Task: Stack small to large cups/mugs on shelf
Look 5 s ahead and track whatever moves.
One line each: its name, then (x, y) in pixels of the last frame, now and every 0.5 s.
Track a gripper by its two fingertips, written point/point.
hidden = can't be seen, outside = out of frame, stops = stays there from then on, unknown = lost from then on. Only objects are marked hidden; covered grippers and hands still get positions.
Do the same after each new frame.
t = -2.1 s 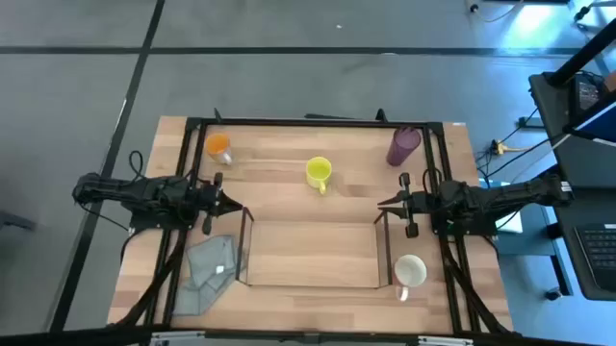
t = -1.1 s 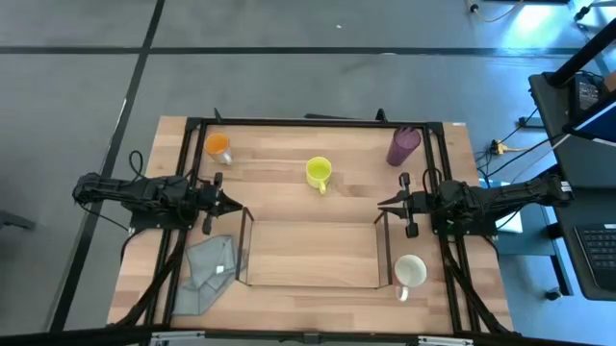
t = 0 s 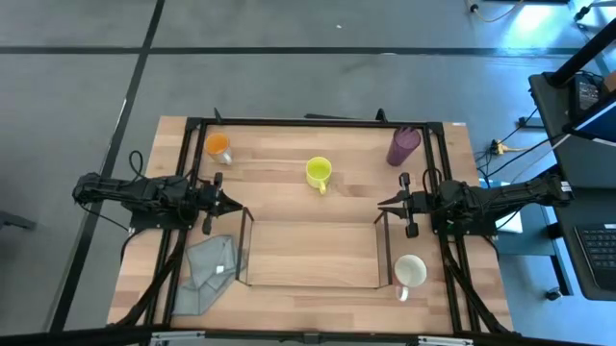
robot's right gripper: (378, 209)/(377, 205) (378, 209)/(377, 205) (378, 208)/(378, 205) (401, 190)/(401, 187) (399, 172)/(399, 168) (415, 147)/(415, 145) (425, 133)/(425, 131) (410, 138)/(410, 136) (441, 134)/(444, 133) (423, 129)/(426, 128) (430, 132)/(432, 132)

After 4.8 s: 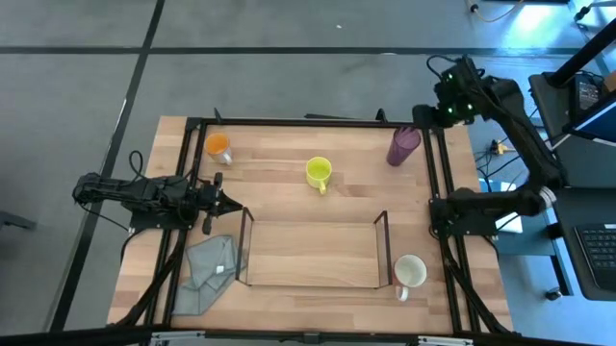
robot's right gripper: (421, 124)/(424, 124) (428, 136)/(430, 137) (411, 134)/(414, 135) (422, 133)/(424, 134) (415, 135)/(422, 137) (415, 142)/(425, 146) (412, 139)/(420, 142) stops

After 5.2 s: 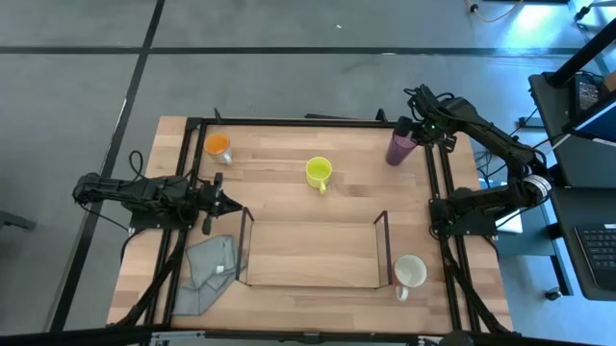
purple plastic cup: (401, 146) (393, 144) (383, 162) (372, 194) (367, 224) (366, 244) (367, 247) stops
robot's right gripper: (415, 143)/(416, 143) (414, 137)/(415, 137) (401, 158)/(402, 158) (382, 184)/(382, 184) (369, 222)/(370, 222) (369, 231)/(369, 231) (372, 236)/(372, 235) (371, 238)/(374, 233) (375, 231)/(378, 224) (401, 246)/(406, 240) (423, 265)/(430, 264)

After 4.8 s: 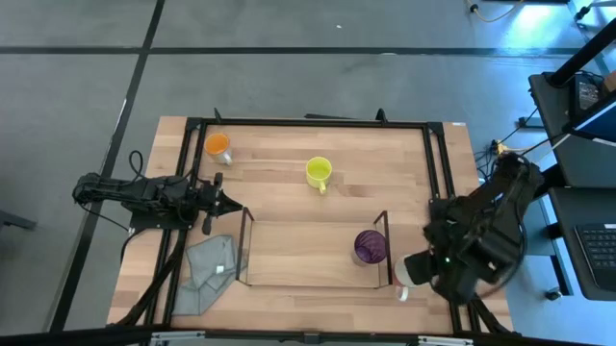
red and white mug: (409, 274) (409, 274) (409, 274) (410, 273) (411, 272) (412, 272) (414, 276) (411, 290) (408, 308) (396, 328) (357, 317)
robot's right gripper: (421, 264)/(429, 261) (425, 261)/(433, 260) (423, 266)/(431, 265) (424, 267)/(431, 266) (427, 267)/(429, 266) (426, 267)/(428, 266) (427, 271)/(429, 270) (427, 282)/(429, 281) (423, 296)/(424, 295) (413, 316)/(415, 315) (369, 303)/(370, 301)

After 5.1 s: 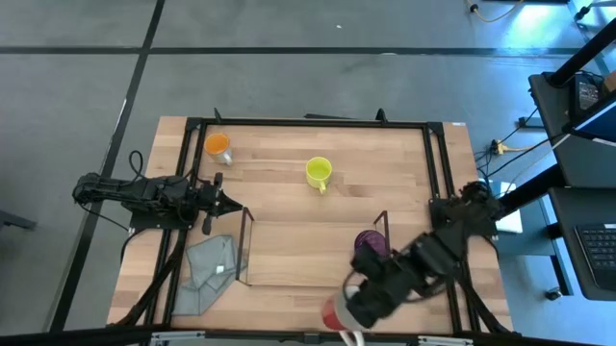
red and white mug: (347, 313) (321, 280) (324, 258) (327, 249) (330, 251) (332, 253) (334, 252) stops
robot's right gripper: (361, 296)/(362, 295) (334, 261)/(335, 260) (332, 233)/(333, 232) (335, 235)/(336, 234) (338, 237)/(339, 236) (339, 241)/(341, 240) (339, 244)/(342, 240) (340, 239)/(343, 234) (340, 233)/(343, 228) (333, 234)/(336, 229) (343, 259)/(343, 259)

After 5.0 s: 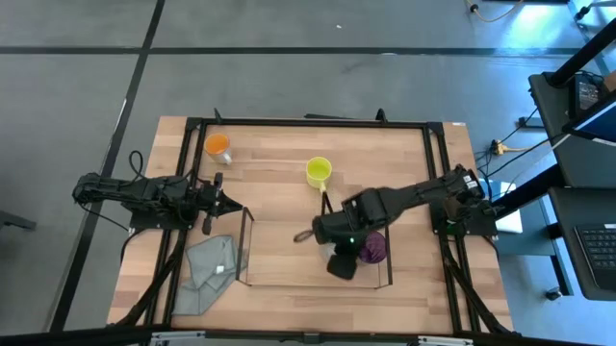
robot's right gripper: (343, 259)/(343, 259) (345, 278)/(345, 277) (343, 291)/(343, 291) (349, 294)/(349, 294) (355, 285)/(355, 285) (347, 275)/(347, 274) (349, 278)/(349, 278) (350, 285)/(350, 285) (330, 264)/(330, 264) (312, 215)/(312, 215) (331, 228)/(331, 228)

